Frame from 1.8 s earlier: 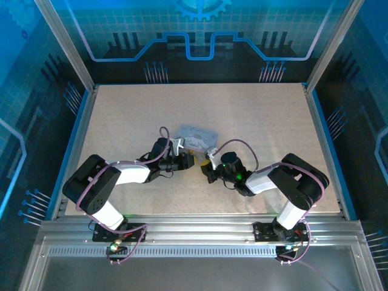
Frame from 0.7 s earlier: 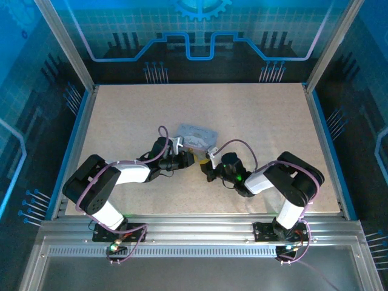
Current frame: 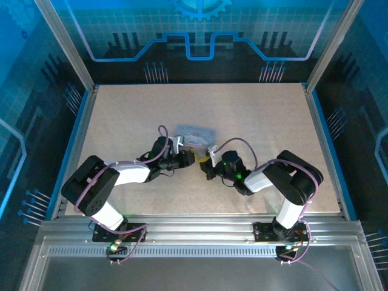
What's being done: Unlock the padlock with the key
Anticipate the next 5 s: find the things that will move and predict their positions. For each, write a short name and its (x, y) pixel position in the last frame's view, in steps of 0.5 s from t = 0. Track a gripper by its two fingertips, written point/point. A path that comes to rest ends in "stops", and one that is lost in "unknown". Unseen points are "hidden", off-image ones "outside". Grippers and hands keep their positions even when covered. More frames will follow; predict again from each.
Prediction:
robot's left gripper: (193, 159)/(196, 158) (194, 158)/(196, 158) (194, 159)/(197, 158) (195, 162)/(201, 161) (190, 161)/(199, 158) (185, 164)/(192, 160) (187, 166)/(193, 160) (192, 165)/(195, 160) (195, 164)/(197, 161) stops

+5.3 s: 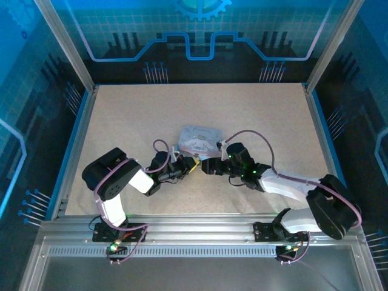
robot's right gripper: (202, 163)/(213, 162) (209, 161)/(226, 151) (211, 170)/(225, 151) (206, 183)/(214, 162) (201, 179)/(205, 165) (200, 174)/(202, 168) (200, 170)/(201, 167) (201, 167)/(201, 167) stops

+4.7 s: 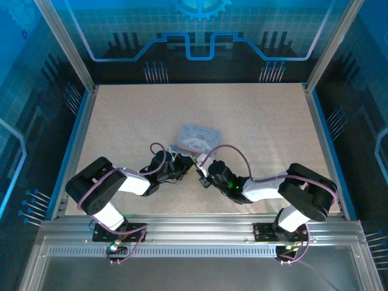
small silver key: hidden hidden (201, 167) (202, 165) (201, 167) (201, 167) (195, 170) stops
robot's left gripper: (195, 162)/(195, 162) (195, 165)/(197, 161) (188, 164)/(194, 157) (175, 163)/(184, 155) (170, 165)/(180, 156) (168, 165)/(178, 156) (165, 166)/(176, 156) (156, 153)/(170, 142) (169, 139)/(183, 132) (177, 144)/(188, 138) (175, 155)/(187, 149)
robot's right gripper: (199, 166)/(199, 166) (199, 168)/(200, 168) (201, 166)/(201, 166) (203, 166)/(203, 166) (201, 168)/(201, 168) (202, 168)/(202, 168) (202, 169)/(206, 170) (205, 162)/(218, 163) (207, 156)/(222, 157) (201, 151)/(215, 149) (198, 147)/(212, 145)

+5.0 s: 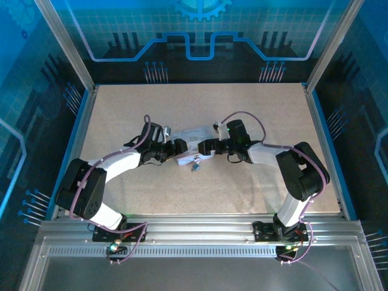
small silver key: (192, 170) (192, 170) (192, 170) (192, 170) (192, 170) (192, 170) (191, 171) (191, 172) (194, 170) (196, 167) (198, 165)
robot's left gripper: (175, 154)/(187, 149) (168, 150)/(182, 144) (161, 156)/(175, 148) (161, 162)/(174, 152) (160, 162)/(172, 152) (159, 164)/(172, 153) (158, 164)/(171, 153) (158, 164)/(171, 154) (157, 166)/(170, 155) stops
robot's right gripper: (198, 147)/(212, 145) (210, 147)/(224, 144) (205, 161)/(215, 156) (198, 167)/(206, 163) (194, 164)/(201, 161) (194, 163)/(198, 162) (194, 163)/(196, 162) (195, 162)/(196, 162) (199, 162)/(199, 162) (203, 160)/(203, 160) (204, 158)/(205, 158)

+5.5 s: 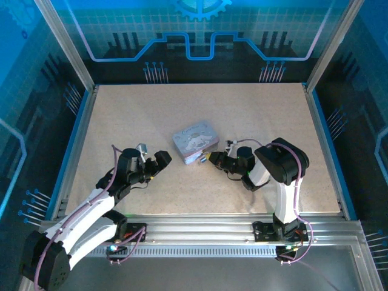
small blue padlock: (202, 159) (206, 158) (210, 156) (218, 166) (224, 177) (227, 189) stops
small silver key: (199, 163) (204, 162) (207, 161) (216, 172) (222, 183) (227, 195) stops
robot's left gripper: (158, 168)/(170, 158) (158, 168)/(170, 157) (158, 168)/(170, 157) (155, 168)/(170, 158) (156, 165)/(171, 157) (158, 163)/(173, 155) (159, 163)/(174, 154) (160, 163)/(175, 154) (159, 161)/(174, 153) (146, 144)/(163, 137) (124, 132)/(145, 126)
robot's right gripper: (207, 156)/(207, 156) (211, 155)/(211, 155) (213, 153)/(214, 154) (221, 161)/(221, 161) (227, 178)/(228, 178) (229, 186)/(230, 185) (226, 186)/(227, 185) (224, 186)/(228, 186) (226, 176)/(231, 175) (237, 156)/(252, 154) (257, 142)/(278, 142)

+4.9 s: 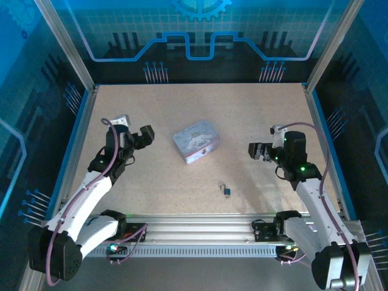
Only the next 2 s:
robot's left gripper: (128, 135)/(148, 128) (121, 135)/(143, 132) (125, 136)/(146, 135) (127, 135)/(148, 135) (129, 137)/(149, 138)
robot's right gripper: (252, 145)/(273, 144) (264, 142)/(285, 144) (260, 136)/(280, 136) (252, 137)/(272, 135) (251, 135)/(271, 132)

